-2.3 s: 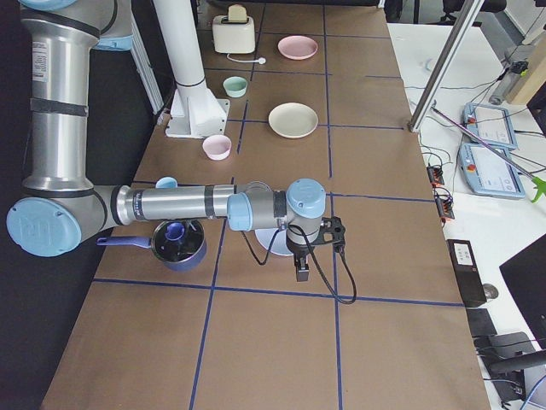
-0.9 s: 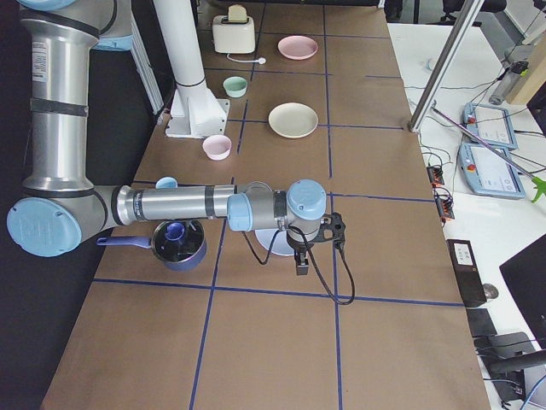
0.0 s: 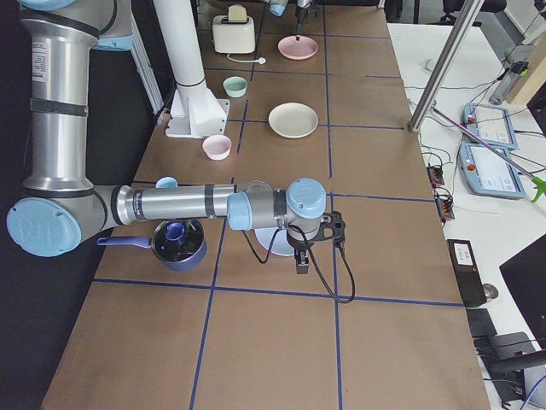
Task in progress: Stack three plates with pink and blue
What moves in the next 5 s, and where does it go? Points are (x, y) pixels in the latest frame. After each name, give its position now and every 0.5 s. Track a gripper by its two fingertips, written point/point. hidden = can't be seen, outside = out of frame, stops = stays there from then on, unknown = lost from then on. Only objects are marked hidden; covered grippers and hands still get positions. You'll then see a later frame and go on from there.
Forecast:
pink plate: (298, 47) (300, 51) (298, 69) (294, 98) (293, 117) stops
light blue plate: (286, 228) (286, 228) (286, 228) (286, 228) (286, 228) (286, 228) (286, 228) (287, 225) (293, 202) (300, 179) (303, 158)
right gripper (near arm): (302, 273)/(302, 269) (303, 273)/(303, 269) (303, 273)/(303, 269) (304, 273)/(304, 268) (305, 272)/(305, 268) (305, 275)/(305, 271) (298, 273)/(298, 265) (292, 267)/(292, 255) (297, 238)/(297, 229) (301, 209)/(301, 202) (302, 183)/(302, 179)
left gripper (far arm): (298, 40)/(298, 36) (301, 41)/(301, 38) (300, 57)/(300, 54) (295, 85)/(295, 82) (292, 97)/(292, 92) (296, 83)/(296, 79) (296, 76)/(296, 71) (297, 70)/(297, 66) stops

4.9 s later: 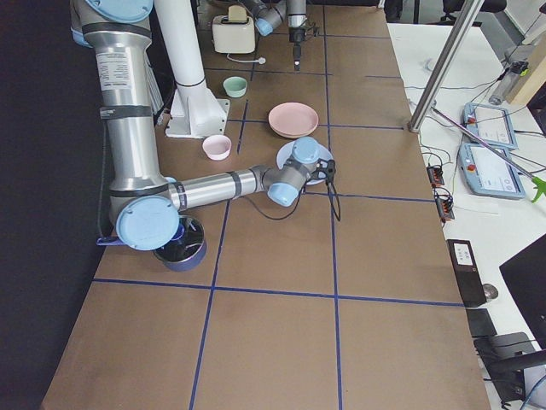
light blue plate: (305, 162) (301, 147) (297, 131) (293, 118) stops
right gripper (near arm): (304, 188)/(304, 184) (297, 171)/(297, 166) (290, 154)/(291, 149) (286, 145)/(287, 140) (298, 189)/(298, 184) (306, 230)/(306, 225) (310, 269)/(310, 264) (311, 281)/(311, 276) stops
left gripper (far arm): (297, 70)/(297, 66) (297, 69)/(297, 65) (298, 69)/(298, 65) (300, 65)/(300, 61) (308, 43)/(308, 40) (313, 31)/(313, 27) outside outside outside outside outside

